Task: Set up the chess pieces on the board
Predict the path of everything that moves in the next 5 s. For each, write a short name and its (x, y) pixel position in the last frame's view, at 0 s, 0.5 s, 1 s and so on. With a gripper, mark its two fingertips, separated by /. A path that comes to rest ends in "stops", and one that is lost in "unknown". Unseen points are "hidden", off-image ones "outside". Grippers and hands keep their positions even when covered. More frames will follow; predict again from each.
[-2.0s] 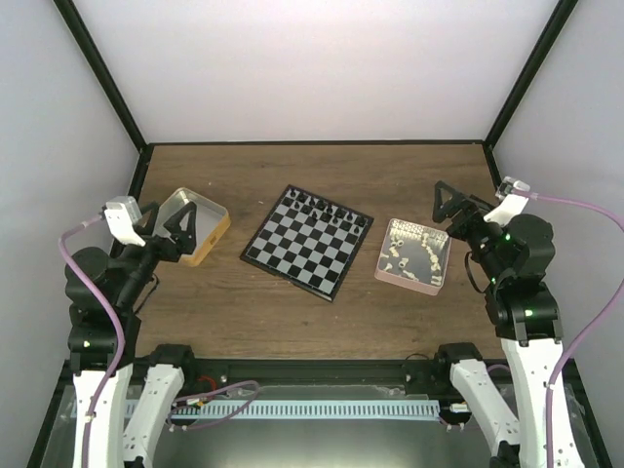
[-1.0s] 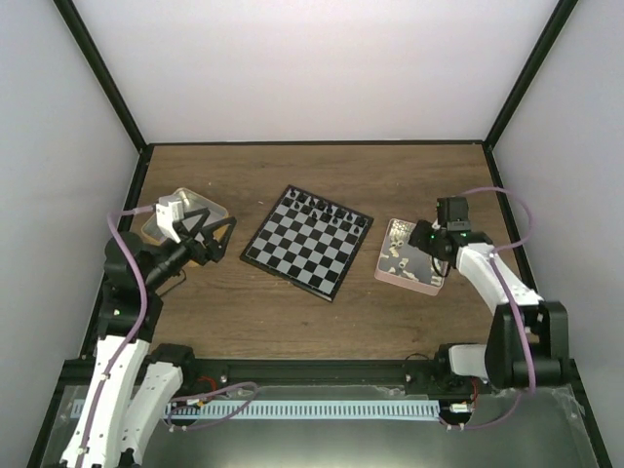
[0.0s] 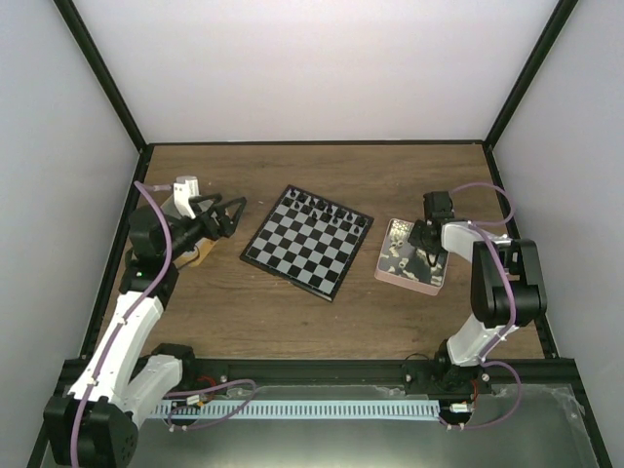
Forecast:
white chess piece: hidden hidden (305, 229) (289, 236) hidden hidden (279, 211) (277, 209) (275, 211) (278, 212) (296, 225)
left gripper: (220, 196)/(245, 200) (249, 204)/(264, 208) (278, 212)/(283, 216) (285, 219)/(288, 227) (290, 230)/(290, 236) (290, 229)/(290, 233) (278, 211)/(280, 216) (272, 203)/(274, 209) (271, 204)/(272, 210) (262, 202)/(265, 206) (234, 198)/(239, 200)
right gripper: (415, 242)/(421, 237) (361, 236)/(364, 230) (306, 235)/(308, 229) (292, 240)/(293, 235) (287, 240)/(288, 235) (286, 240)/(287, 233) (286, 229)/(287, 223) (279, 218)/(281, 212) (276, 215)/(278, 210) (279, 216)/(281, 212) (297, 233)/(299, 227)

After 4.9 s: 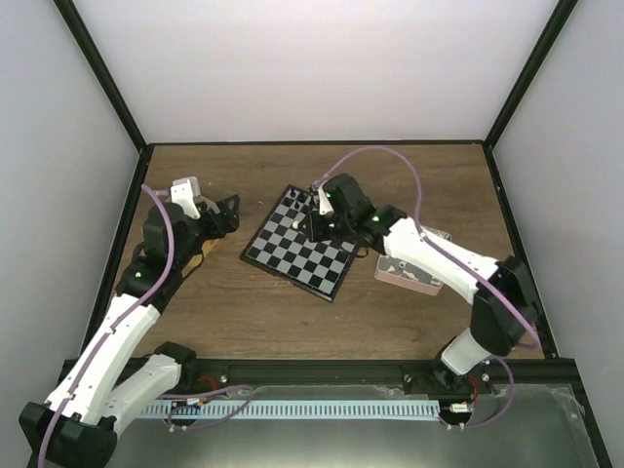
white chess piece: (296, 225) hidden hidden hidden (288, 257) (288, 257) (288, 257) hidden hidden hidden hidden
left gripper: (234, 197)/(239, 199) (231, 207)/(237, 207) (223, 207)/(230, 207) (221, 207)/(227, 206) (222, 199)/(228, 195) stops
right gripper: (297, 229)/(299, 223) (291, 255)/(295, 253) (288, 258)/(293, 256) (284, 258)/(289, 256) (284, 257)/(289, 256) (284, 256)/(290, 255) (284, 256)/(290, 255) (282, 259)/(288, 258) (281, 261)/(287, 260) stops

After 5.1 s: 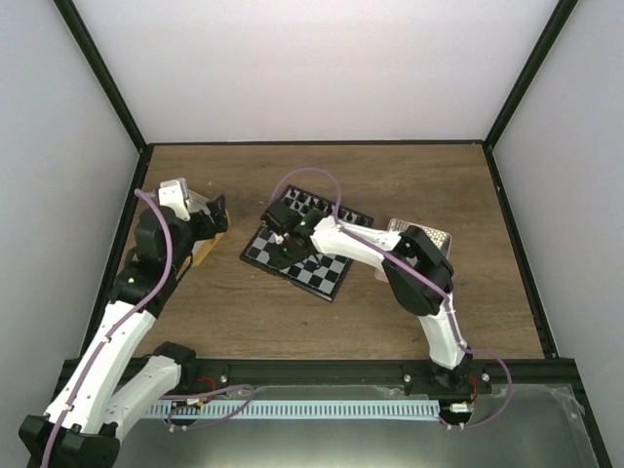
left gripper: (217, 199)/(223, 196) (217, 199)/(223, 196) (220, 200)/(226, 197) (224, 198)/(230, 195) (223, 183)/(230, 179) (225, 185)/(232, 182) stops
right gripper: (279, 264)/(286, 264) (278, 257)/(291, 257) (300, 251)/(310, 250) (381, 240)/(390, 238) (404, 251)/(416, 250) (405, 254)/(417, 254) (402, 248)/(413, 250) (401, 251)/(411, 252) (401, 252)/(411, 254) (403, 250)/(411, 254) (403, 245)/(409, 248)

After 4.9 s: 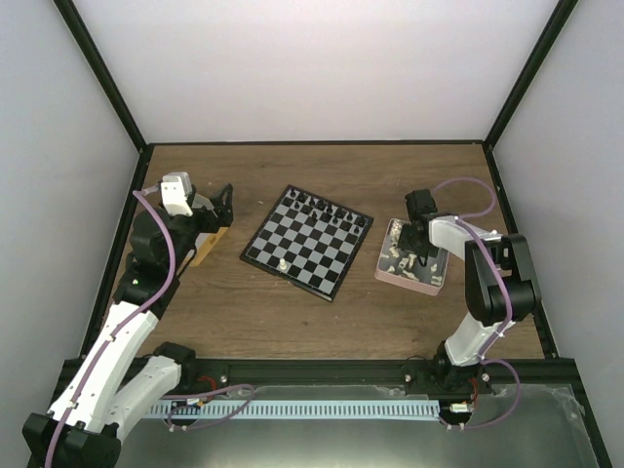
white chess piece: (411, 260) hidden (342, 239) (316, 235) (312, 234) (309, 234) (306, 233) (305, 231) (291, 241) hidden hidden
left gripper: (225, 188)/(231, 185) (248, 194)/(255, 193) (307, 239)/(308, 250) (298, 243)/(301, 251) (299, 240)/(303, 248) (301, 238)/(305, 245) (303, 235)/(308, 242) (301, 234)/(306, 238) (290, 240)/(292, 245) (266, 253)/(268, 260) (272, 259)/(275, 263)
right gripper: (403, 248)/(409, 252) (405, 227)/(409, 224) (344, 232)/(347, 226) (318, 229)/(320, 222) (315, 228)/(318, 222) (313, 228)/(315, 221) (310, 227)/(313, 220) (309, 225)/(312, 219) (323, 223)/(326, 217) (346, 235)/(350, 230) (356, 236)/(361, 231)

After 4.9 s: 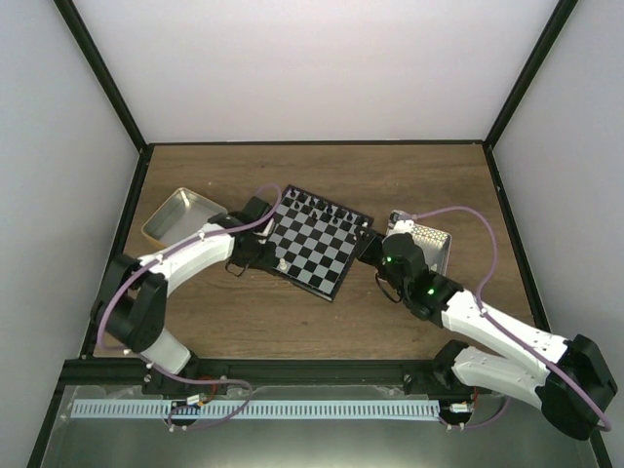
white chess piece: hidden hidden hidden hidden hidden hidden hidden (331, 235) (307, 242) hidden hidden
left gripper: (272, 259)/(275, 263) (272, 258)/(277, 261) (271, 258)/(276, 261) (271, 259)/(276, 261) (271, 259)/(276, 261) (268, 259)/(278, 262) (267, 256)/(279, 259) (270, 228)/(272, 236) (292, 220)/(291, 229) (297, 234)/(296, 243) (297, 240)/(297, 245)
right gripper: (356, 235)/(361, 230) (356, 241)/(360, 236) (355, 243)/(359, 238) (355, 245)/(359, 240) (355, 245)/(359, 240) (355, 245)/(359, 240) (354, 245)/(358, 240) (328, 241)/(333, 236) (305, 248)/(309, 241) (297, 249)/(299, 243) (293, 250)/(297, 239)

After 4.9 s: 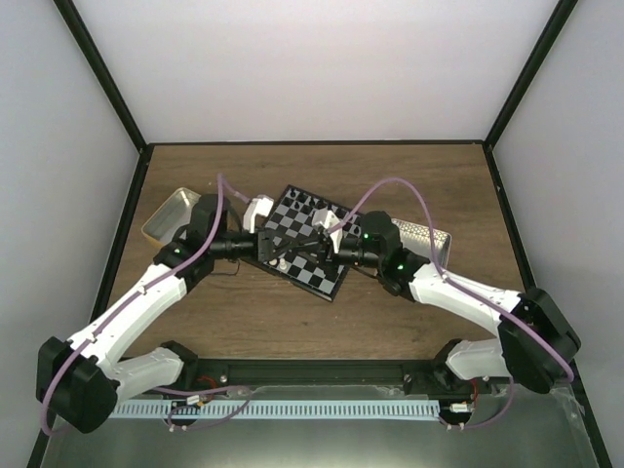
white chess piece: hidden (296, 248) (300, 257) hidden hidden hidden hidden (294, 268) stops
left gripper: (297, 240)/(297, 245) (297, 241)/(296, 247) (299, 251)/(298, 258) (298, 260)/(298, 266) (295, 264)/(297, 269) (292, 267)/(297, 271) (292, 255)/(296, 261) (292, 226)/(291, 237) (262, 209)/(266, 209) (254, 211)/(261, 208) (254, 214)/(261, 211)
right gripper: (293, 248)/(295, 241) (293, 256)/(301, 234) (317, 254)/(333, 232) (336, 247)/(357, 232) (346, 241)/(370, 232) (352, 237)/(377, 232) (354, 236)/(376, 231) (357, 232)/(374, 230) (380, 239)/(390, 230) (390, 245)/(398, 234) (391, 250)/(397, 239)

